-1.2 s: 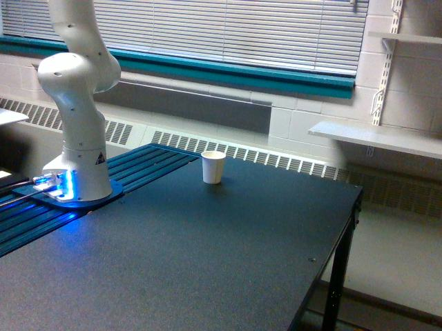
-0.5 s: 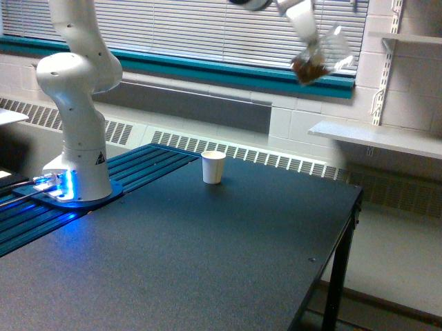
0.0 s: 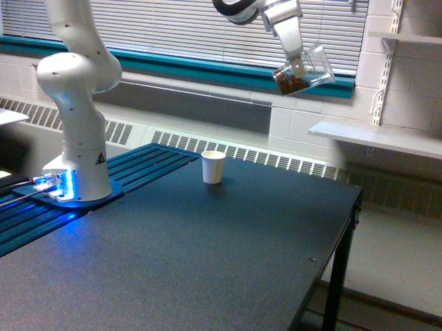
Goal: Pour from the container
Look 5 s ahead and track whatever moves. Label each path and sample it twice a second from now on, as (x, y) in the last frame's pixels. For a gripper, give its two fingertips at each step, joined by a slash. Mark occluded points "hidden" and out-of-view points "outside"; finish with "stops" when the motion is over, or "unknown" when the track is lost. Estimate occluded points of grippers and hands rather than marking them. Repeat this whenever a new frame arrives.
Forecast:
clear plastic cup: (305, 71) (285, 70) (264, 81) (246, 90) (232, 97) (223, 104) (212, 111) (200, 114) (194, 119) (191, 125) (191, 130)
brown beans: (290, 84) (273, 83) (253, 93) (233, 101) (221, 105) (213, 112) (203, 118) (191, 122) (185, 126) (184, 131) (187, 137)
gripper: (300, 77)/(300, 77) (282, 75)/(281, 75) (261, 86)/(261, 86) (243, 95)/(243, 95) (231, 100)/(231, 100) (223, 107)/(223, 107) (212, 114)/(212, 113) (201, 116)/(201, 116) (193, 122)/(194, 122) (190, 127)/(191, 126) (190, 132)/(190, 132)

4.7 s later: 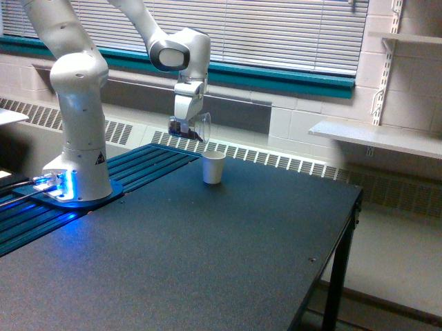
clear plastic cup: (191, 127) (191, 132) (193, 136) (195, 136) (193, 136) (194, 136) (195, 135) (197, 133) (197, 132) stops
brown beans: (184, 133) (188, 140) (193, 144) (196, 145) (197, 146) (198, 147) (200, 147) (205, 148) (209, 148) hidden hidden
gripper: (190, 129)/(190, 128) (190, 135)/(191, 134) (192, 138)/(192, 137) (194, 138)/(194, 137) (193, 138)/(194, 137) (193, 138)/(193, 137) (195, 137)/(196, 136) (196, 135)/(197, 134) (195, 134)/(196, 133) (196, 133)/(197, 132) (200, 130)/(201, 129)

